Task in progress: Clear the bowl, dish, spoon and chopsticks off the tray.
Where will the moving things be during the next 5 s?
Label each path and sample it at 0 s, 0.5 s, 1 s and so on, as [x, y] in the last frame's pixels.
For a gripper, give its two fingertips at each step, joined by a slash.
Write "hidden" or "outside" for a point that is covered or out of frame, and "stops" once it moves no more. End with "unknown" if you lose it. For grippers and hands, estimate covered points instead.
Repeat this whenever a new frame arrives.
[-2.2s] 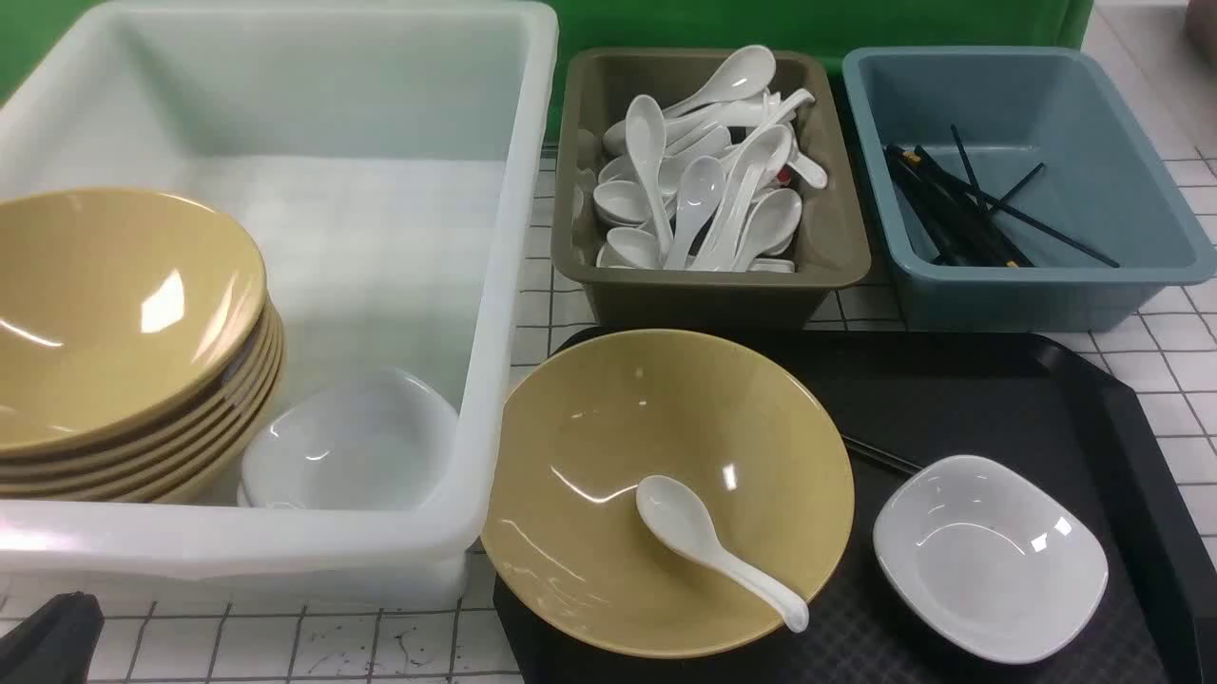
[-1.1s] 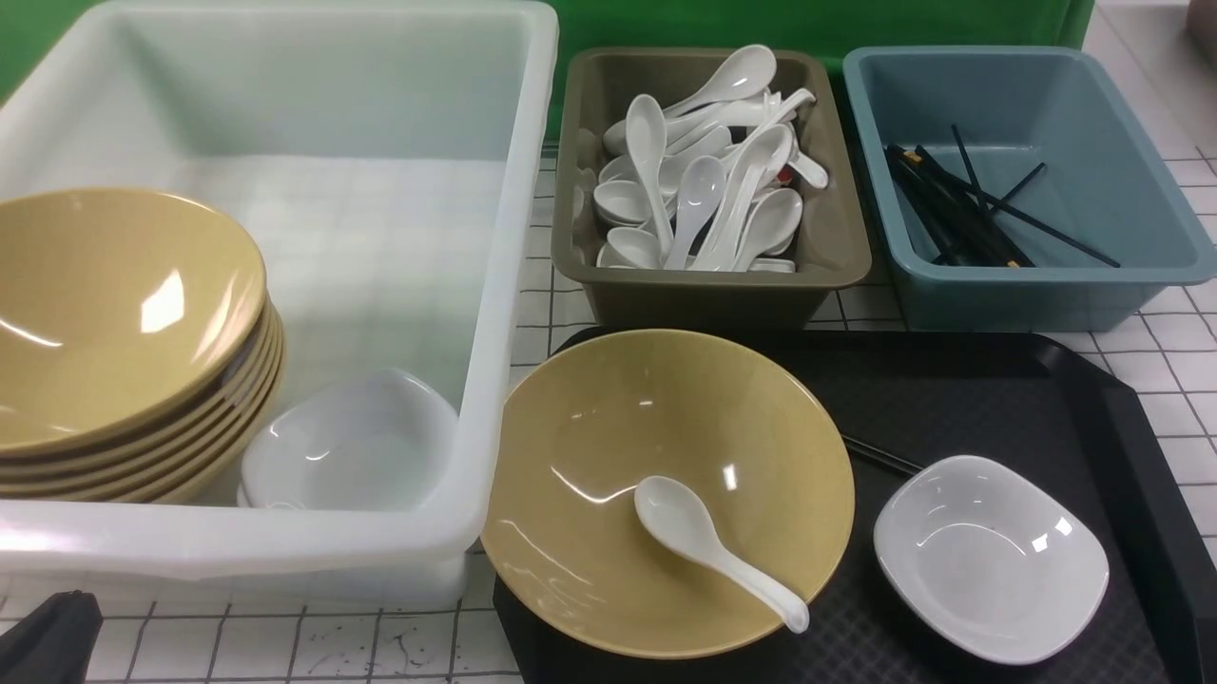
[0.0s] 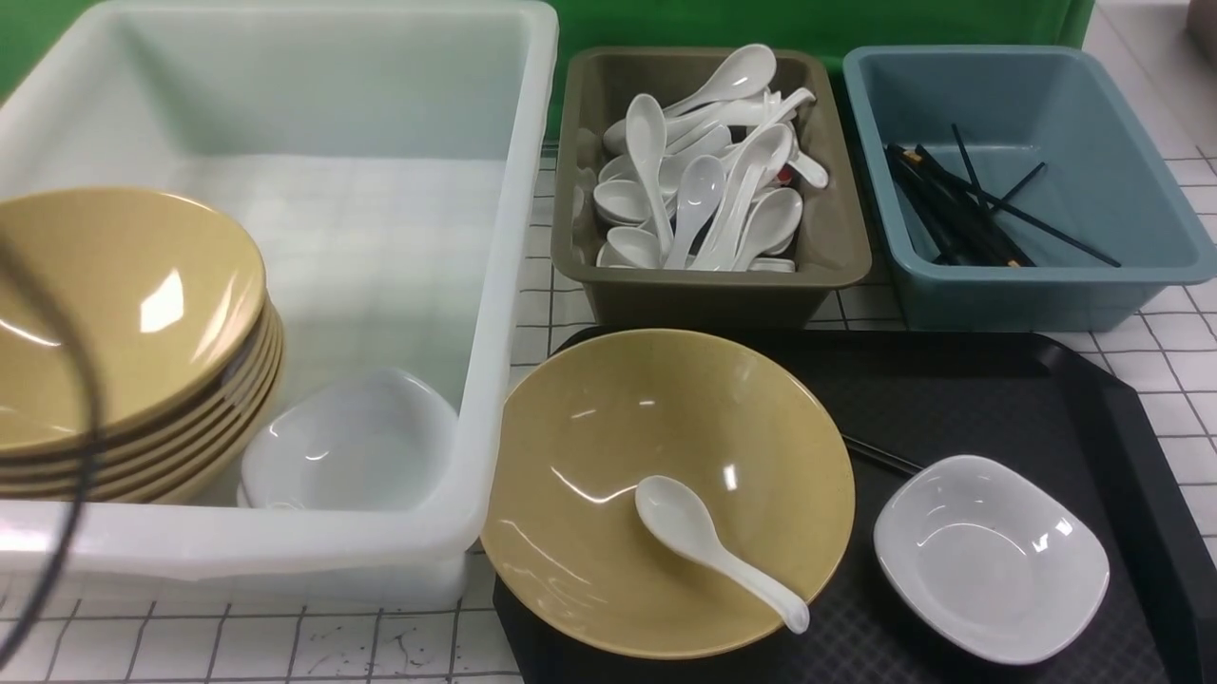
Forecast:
white soup spoon: [717, 549] [717, 549] [717, 549] [670, 544] [700, 340] [699, 203] hidden hidden hidden hidden hidden
large tan bowl: [666, 492] [666, 492] [666, 492] [666, 492] [666, 492] [666, 492] [666, 492] [666, 491] [668, 498] [729, 448] [632, 368]
robot's left gripper: outside [606, 378]/[614, 384] [660, 434]/[711, 495] [660, 506]/[675, 526] [744, 348]/[748, 352] [711, 46]/[736, 65] [621, 201]/[692, 240] [641, 297]/[702, 337] [643, 325]/[693, 366] [674, 397]/[683, 406] [633, 107]/[635, 108]
robot's right gripper: outside outside outside outside outside outside [1194, 617]/[1201, 612] [1174, 620]/[1181, 614] [1173, 605]/[1180, 599] stops

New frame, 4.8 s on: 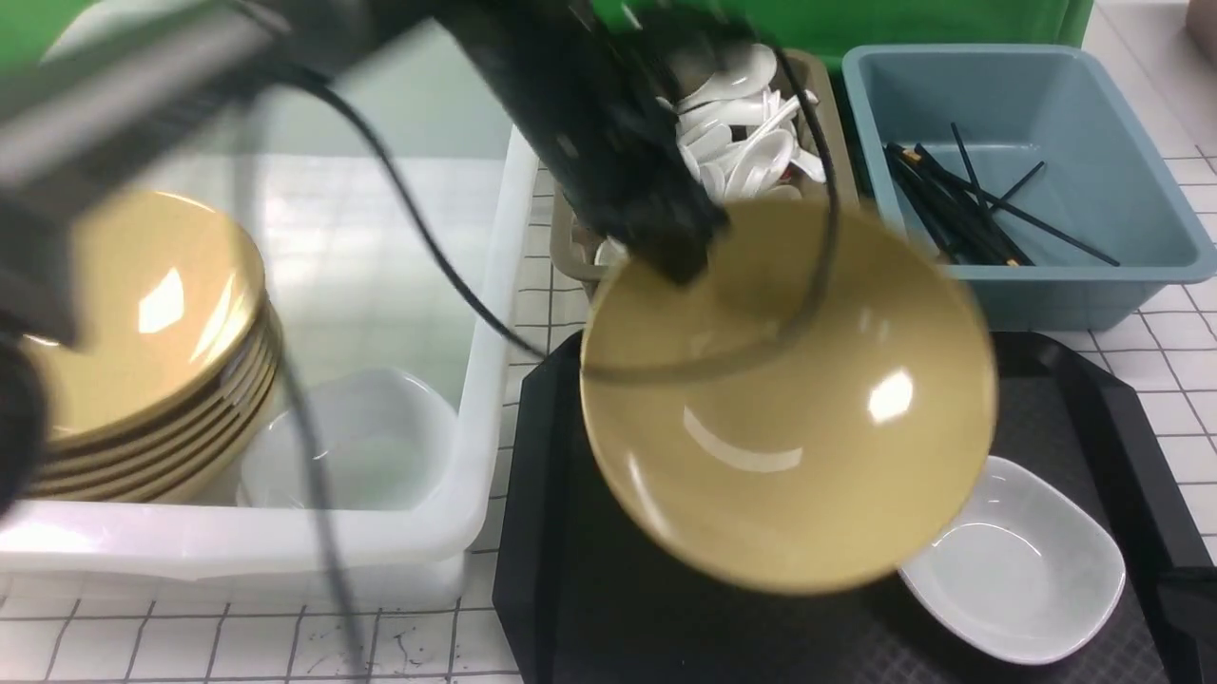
large tan bowl: [789, 393] [397, 331] [84, 286] [84, 302] stops
small white dish: [1006, 559] [1006, 559] [1006, 559] [997, 556] [972, 547] [825, 421] [526, 303] [366, 415] [354, 445] stops
black chopstick with gold band: hidden hidden [911, 466] [911, 466] [911, 466] [911, 466] [911, 466] [911, 466] [911, 466] [903, 473] [895, 486]
robot's left gripper: [685, 271]/[687, 273] outside outside outside outside outside outside outside [19, 412]/[19, 412] [70, 419]/[70, 419] [68, 415]/[68, 415]
robot's right gripper: [1172, 600]/[1181, 594] [1168, 604]/[1178, 597] [1146, 599]/[1163, 590] [1063, 593]/[1151, 593] [1009, 582]/[1090, 592] [1024, 425]/[1035, 423] [487, 243]/[497, 237] [406, 319]/[454, 291] [882, 324]/[932, 298] [912, 504]/[949, 482] [883, 524]/[898, 514]

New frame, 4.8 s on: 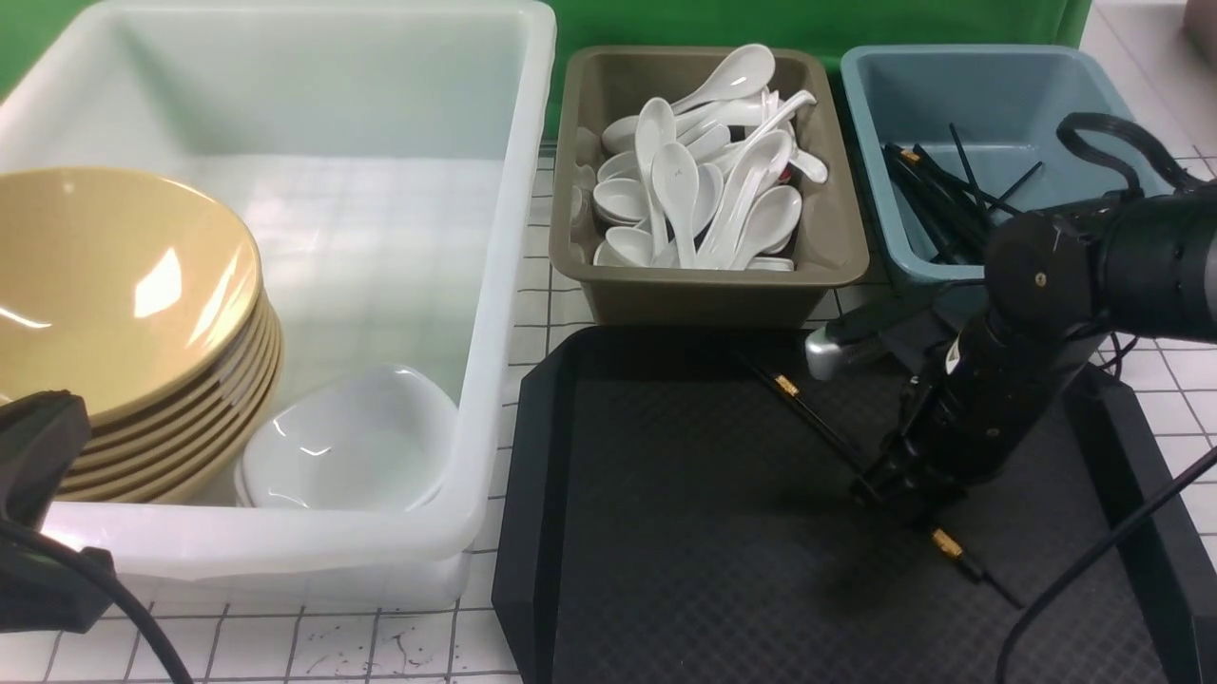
black chopstick with gold band: [860, 467] [848, 480] [837, 493] [884, 397] [968, 230] [1011, 139] [992, 165] [972, 190] [960, 205] stops
black chopstick with gold band: [892, 484] [899, 488] [906, 492] [909, 494] [909, 494] [914, 442] [926, 311] [938, 181] [947, 116] [952, 151] [957, 185]
robot's left gripper: [68, 416]/[69, 416] [67, 413]/[67, 413] [67, 412]/[67, 412] [60, 400]/[61, 400] [56, 391]/[56, 391] [67, 408]/[67, 408] stops
robot's right gripper: [897, 514]/[916, 503] [884, 504]/[888, 501] [872, 535]/[885, 525] [822, 549]/[830, 541] [982, 222]/[994, 214] [981, 196]/[1025, 186] [845, 447]/[883, 424] [845, 420]/[852, 414] [945, 93]/[973, 83] [1072, 98]/[1079, 96] [1139, 460]/[1145, 457]

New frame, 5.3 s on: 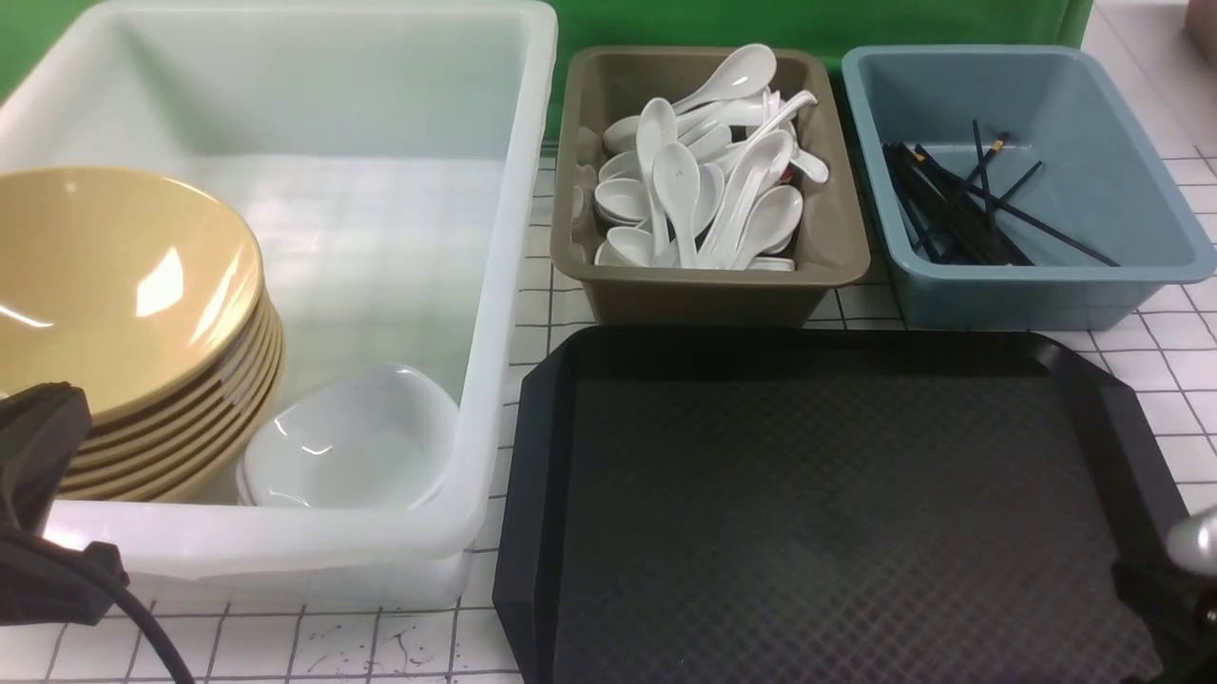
robot's left gripper: [70, 407]/[70, 407] [73, 412]/[73, 412] [76, 418]/[76, 418] [76, 418]/[77, 418] [68, 426]/[68, 426] outside [61, 618]/[61, 618] stops
robot's right gripper: [1128, 578]/[1134, 575] outside outside outside stops

